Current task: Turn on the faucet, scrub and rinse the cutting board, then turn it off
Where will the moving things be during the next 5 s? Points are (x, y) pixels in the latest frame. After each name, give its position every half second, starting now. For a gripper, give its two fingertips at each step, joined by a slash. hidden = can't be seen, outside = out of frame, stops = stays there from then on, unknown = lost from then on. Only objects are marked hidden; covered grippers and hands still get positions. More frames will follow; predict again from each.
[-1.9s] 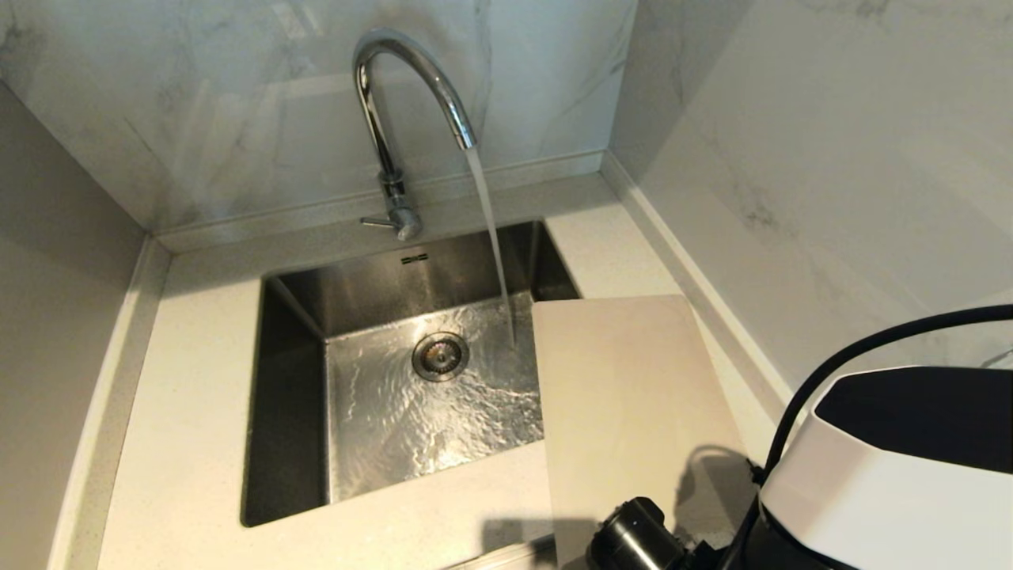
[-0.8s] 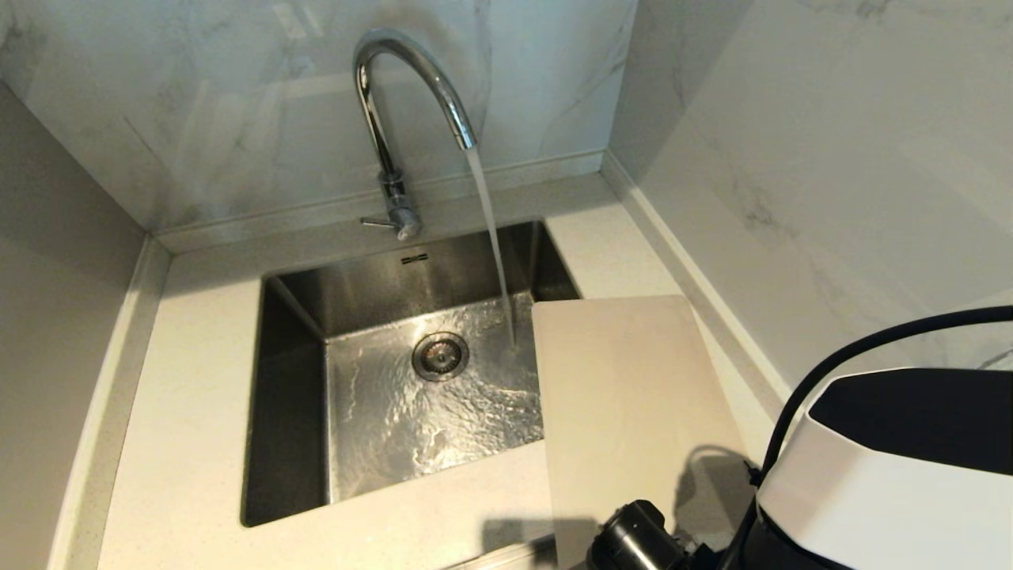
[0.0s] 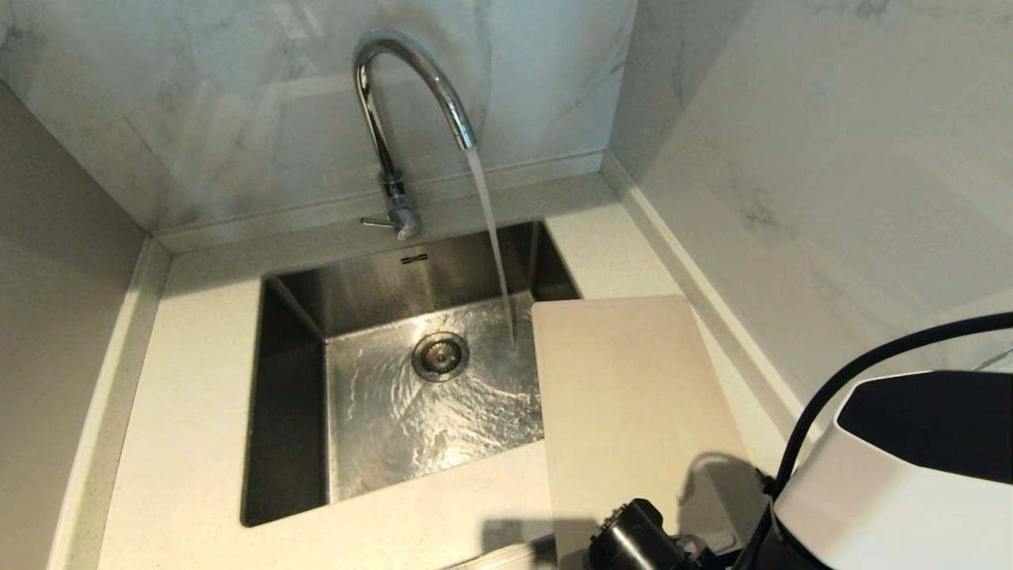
beige cutting board: (646, 442) (646, 444) (644, 450) (646, 453) (647, 456) (651, 454) (659, 450) (666, 442) (677, 431) (688, 417) (699, 415)
robot's right gripper: outside/(657, 552) outside/(660, 553) outside outside outside outside outside (700, 566)/(697, 548) (721, 531)/(717, 515) (749, 497)/(744, 484) (760, 469)/(757, 458)

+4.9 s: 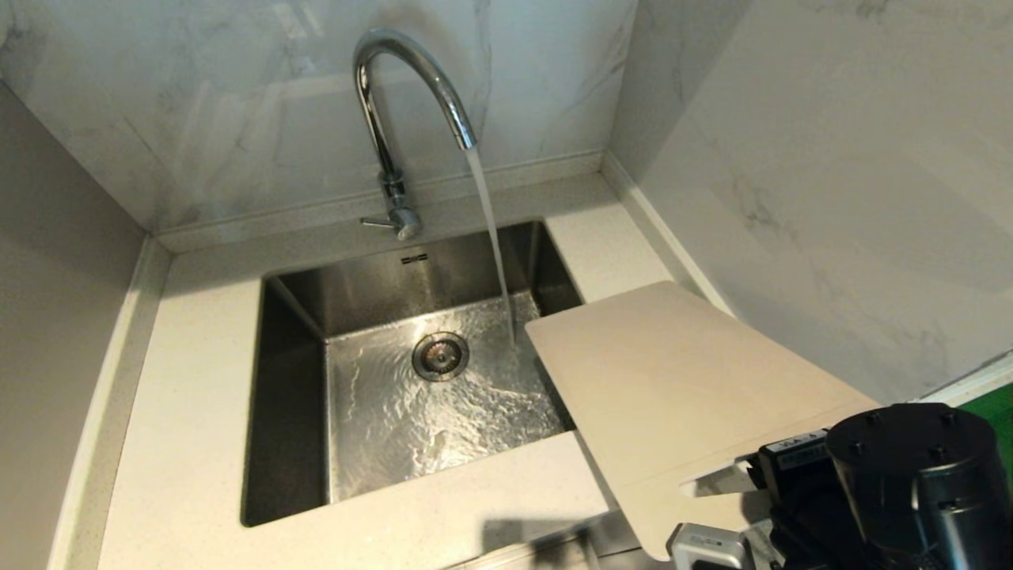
beige cutting board: (698, 415) (701, 412) (696, 397) (685, 407) (676, 415) (669, 423) (662, 431) (666, 431) (671, 439) (671, 449) (668, 459)
robot's right gripper: (758, 472)/(755, 460) (764, 456)/(762, 445) (763, 441)/(762, 430) (754, 446)/(753, 435) (752, 458)/(750, 448) (745, 464)/(744, 453) (744, 466)/(743, 455) (752, 468)/(751, 457) (755, 472)/(753, 462) (754, 485)/(751, 474) (754, 493)/(752, 483)

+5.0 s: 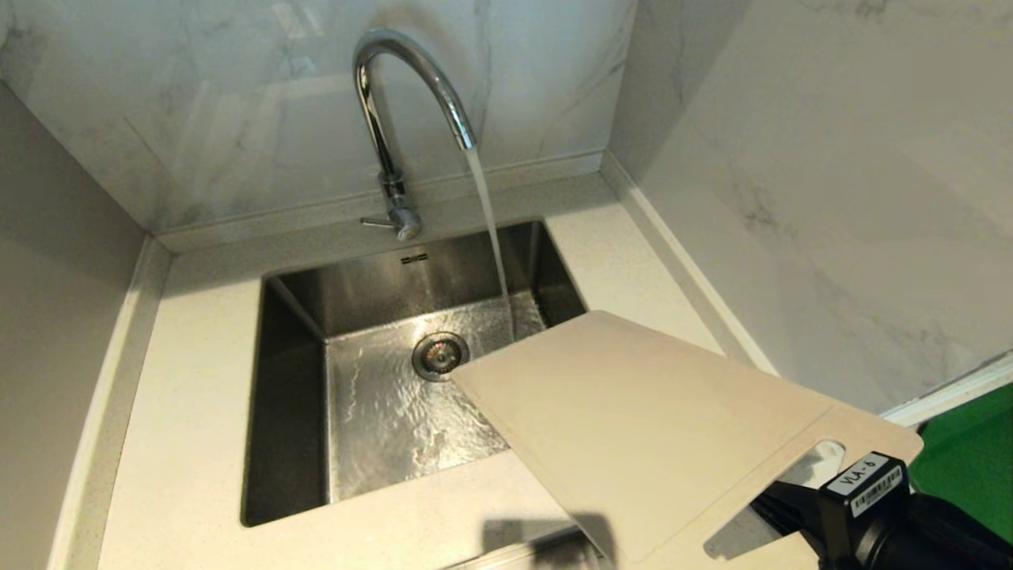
beige cutting board: (668, 459) (673, 471) (674, 475) (648, 447) (594, 400) (553, 349) (529, 310) (511, 322) (495, 346) (488, 349) (478, 337)
robot's right gripper: (754, 493)/(752, 483) (761, 505)/(757, 495) (767, 516)/(764, 506) (742, 478)/(737, 468) (684, 403)/(678, 396) (640, 325)/(634, 321) (613, 302)/(607, 298) (595, 309)/(589, 305) (575, 332)/(569, 329) (569, 333)/(563, 330) (546, 320)/(540, 318)

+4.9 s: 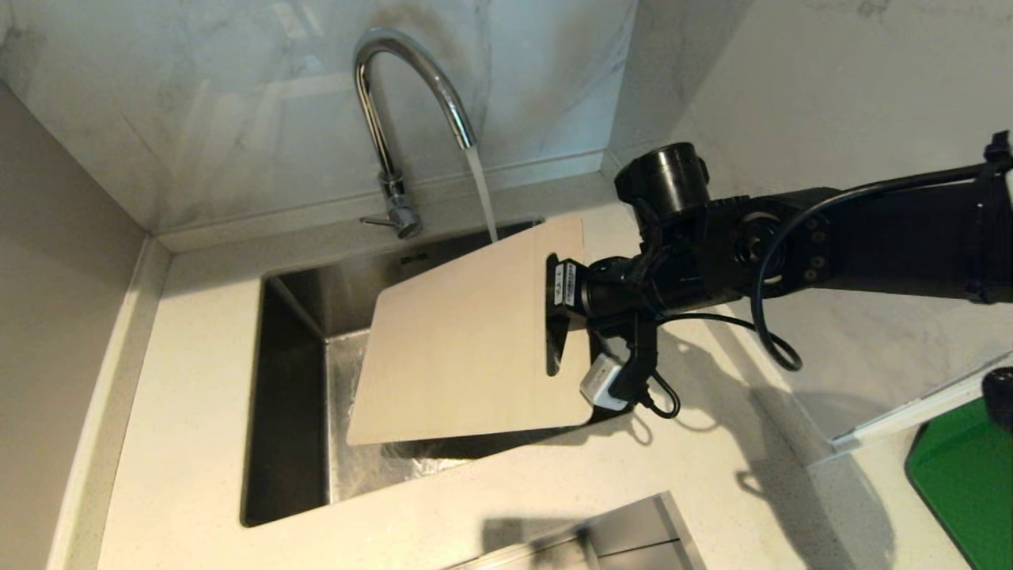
beige cutting board: (478, 337) (477, 336) (489, 314) (510, 303) (514, 301) (503, 299) (482, 304) (473, 315) (466, 320) (462, 326) (454, 328)
robot's right gripper: (549, 320)/(543, 317) (539, 321)/(533, 319) (549, 298)/(544, 296) (569, 288)/(564, 286) (575, 281)/(569, 279) (564, 280)/(559, 278) (544, 290)/(538, 287) (545, 290)/(539, 287) (544, 306)/(538, 303) (542, 304)/(536, 301) (534, 307)/(527, 304)

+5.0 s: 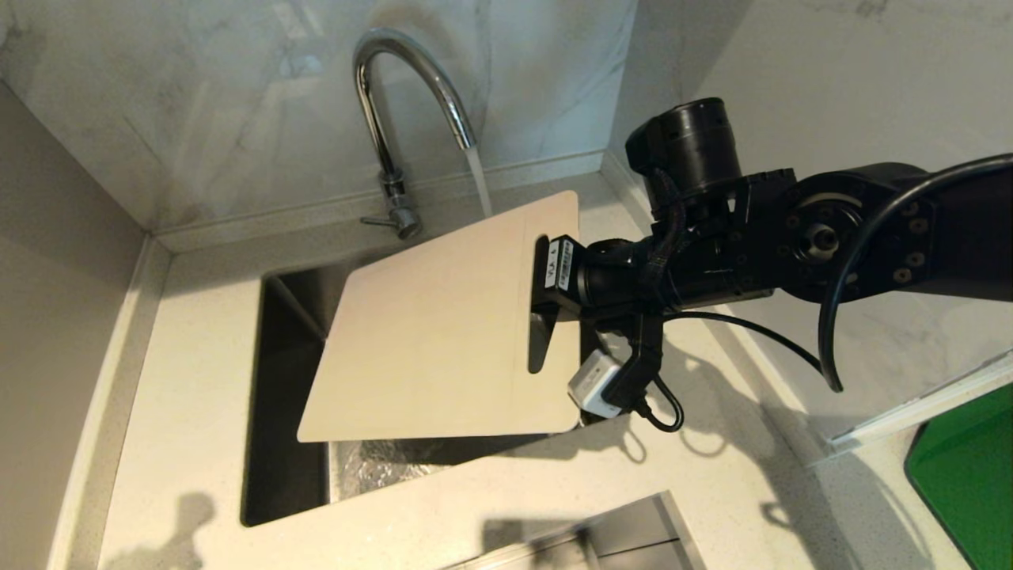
beige cutting board: (454, 328) (444, 329) (437, 331) (434, 334) (421, 350) (422, 353) (427, 350) (432, 350) (426, 347) stops
yellow and green sponge: hidden (21, 302) (125, 253) (244, 228) (344, 236) (383, 261) (400, 293) (354, 316) (298, 337) (371, 321) (368, 337)
robot's left gripper: outside (18, 317)/(20, 317) (135, 252)/(137, 252) (252, 237)/(253, 236) (361, 248)/(362, 247) (400, 280)/(401, 279) (397, 300)/(398, 299) (348, 324)/(349, 324) (299, 342)/(300, 342) (367, 319)/(368, 319) (400, 336)/(401, 335)
robot's right gripper: (534, 307)/(527, 304) (529, 308)/(522, 304) (525, 306)/(519, 303) (521, 310)/(515, 306) (508, 321)/(501, 318) stops

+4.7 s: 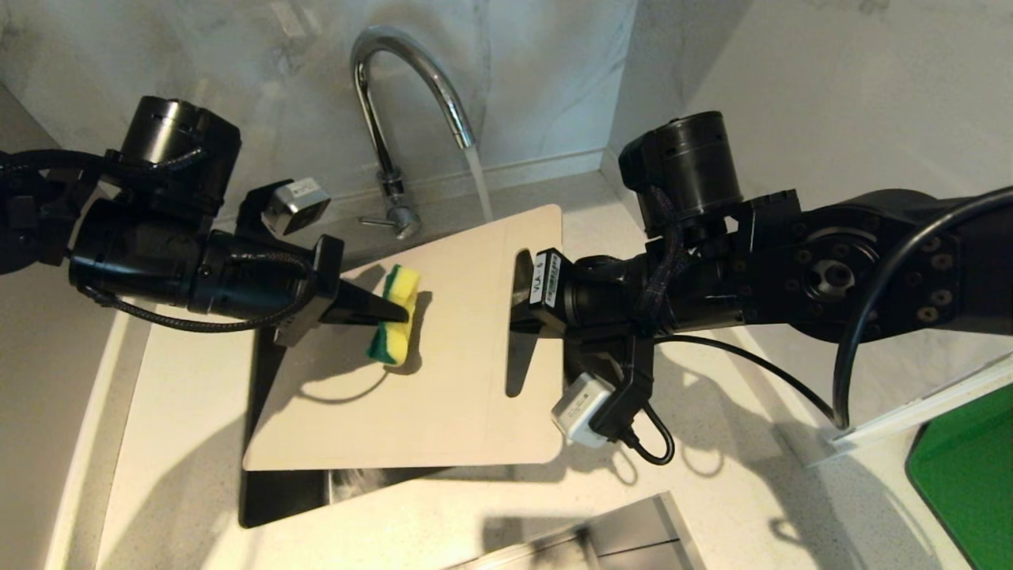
beige cutting board: (421, 348) (423, 348) (424, 347) (426, 347) (422, 345) (425, 342) (430, 337) (436, 333) (438, 332) (430, 335) (418, 339)
yellow and green sponge: (396, 315) (355, 347) (314, 380) (278, 408) (316, 382) (360, 389) (393, 407) (335, 416) (275, 440) (289, 386) (328, 293)
robot's left gripper: (397, 322)/(397, 321) (386, 357)/(387, 356) (328, 395)/(328, 395) (273, 415)/(274, 415) (309, 390)/(310, 389) (400, 375)/(401, 374) (391, 410)/(392, 410) (334, 422)/(335, 422) (277, 445)/(277, 445) (273, 421)/(274, 421) (331, 302)/(331, 301)

